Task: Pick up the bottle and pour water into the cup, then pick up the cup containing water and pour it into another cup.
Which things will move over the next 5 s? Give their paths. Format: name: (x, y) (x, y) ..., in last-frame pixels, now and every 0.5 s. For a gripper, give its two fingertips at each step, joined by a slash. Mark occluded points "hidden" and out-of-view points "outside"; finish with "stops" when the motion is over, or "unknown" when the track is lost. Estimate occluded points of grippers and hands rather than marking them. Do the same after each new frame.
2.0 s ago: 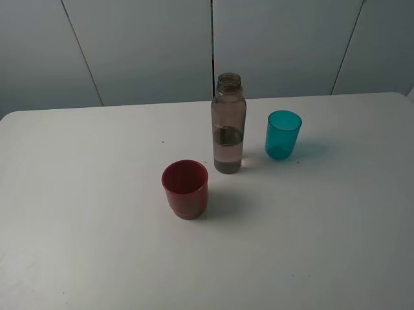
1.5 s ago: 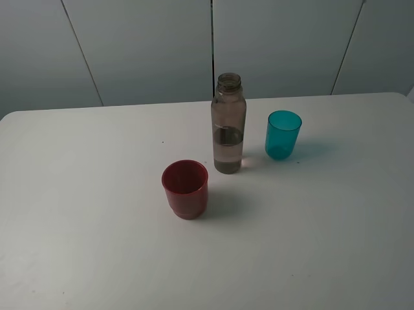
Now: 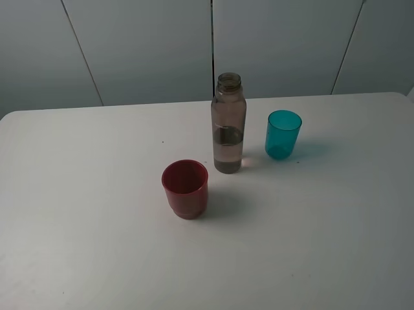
translucent brown bottle: (228, 125) (228, 125) (228, 125) (228, 125) (228, 125) (226, 122) (225, 121) (226, 121) (228, 119) (229, 114) (246, 75)
black robot gripper: outside outside outside (208, 154)/(252, 130) (208, 142)/(252, 123) (200, 129)/(242, 113) (198, 122)/(237, 108) (199, 121)/(237, 108) (206, 121)/(236, 111) (207, 117)/(238, 107) (222, 81)/(256, 69)

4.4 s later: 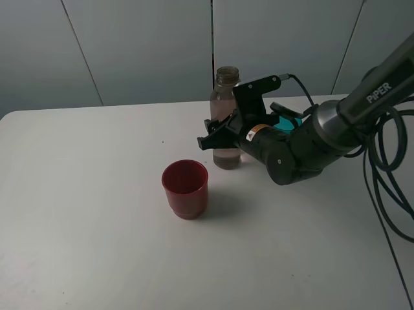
translucent brown bottle: (227, 119) (244, 80) (267, 43) (332, 47) (352, 64) (349, 76) (345, 84) (342, 93) (344, 90) (347, 85) (349, 79)
black robot gripper: (205, 121)/(235, 111) (220, 85)/(254, 73) (240, 52)/(278, 38) (305, 61)/(341, 42) (327, 81)/(356, 54) (328, 94)/(350, 62) (328, 103)/(344, 67) (329, 112)/(337, 72) (332, 110)/(338, 70) (337, 106)/(339, 66) (338, 103)/(337, 63)

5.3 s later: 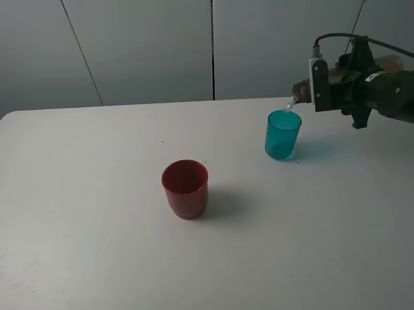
translucent brown bottle: (349, 78) (349, 75) (350, 72) (350, 69) (351, 66) (350, 68) (347, 71) (345, 72) (344, 78) (335, 70) (310, 35)
black robot gripper: (338, 103)/(336, 63) (338, 101)/(336, 61) (342, 97)/(335, 59) (342, 95)/(334, 56) (343, 92)/(335, 53) (342, 94)/(333, 55) (340, 96)/(329, 58) (338, 98)/(327, 61) (333, 100)/(331, 63) (315, 86)/(337, 54) (283, 46)/(318, 27)

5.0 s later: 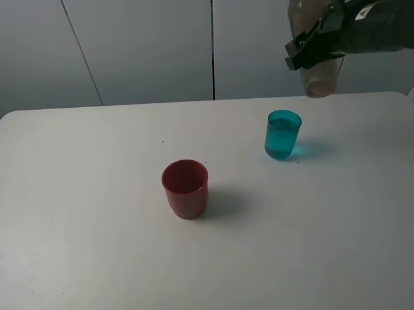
translucent brown bottle: (313, 35) (270, 31) (237, 40) (225, 70) (217, 85) (215, 92) stops
black robot gripper: (286, 47)/(322, 27) (245, 37)/(279, 24) (213, 44)/(246, 34) (204, 73)/(233, 62) (197, 88)/(225, 77) (194, 97)/(224, 84) (189, 87)/(226, 73) (191, 41)/(235, 25) (241, 55)/(291, 26) (256, 85)/(304, 58) (263, 115)/(307, 94)

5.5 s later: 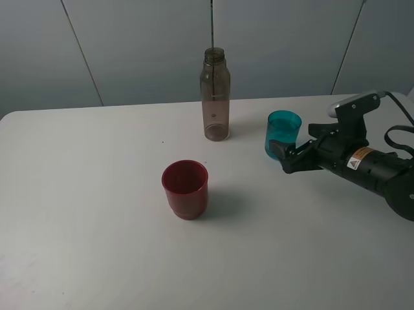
translucent teal cup: (283, 135) (283, 135) (283, 135) (283, 133) (284, 132) (284, 132) (283, 128) (274, 116) (253, 126) (239, 131) (227, 128)
black robot gripper: (270, 143)/(309, 129) (267, 148)/(304, 136) (264, 139)/(299, 129) (261, 133)/(296, 123) (261, 133)/(296, 124) (261, 133)/(295, 125) (259, 132)/(294, 121) (248, 125)/(288, 106) (229, 141)/(266, 113) (219, 150)/(249, 116) (212, 149)/(235, 110)

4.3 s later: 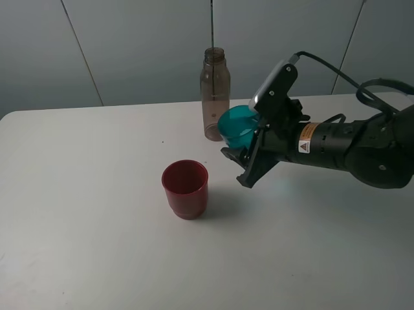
translucent teal cup: (243, 132) (231, 129) (224, 132) (220, 135) (218, 134) (217, 133) (216, 131) (215, 128) (215, 126) (214, 123) (213, 121)
black robot gripper: (221, 150)/(254, 118) (215, 150)/(240, 112) (212, 154)/(231, 113) (210, 158)/(227, 115) (209, 157)/(223, 113) (209, 156)/(220, 111) (209, 155)/(217, 109) (210, 151)/(214, 106) (211, 147)/(212, 103) (211, 144)/(210, 99) (212, 142)/(208, 98)

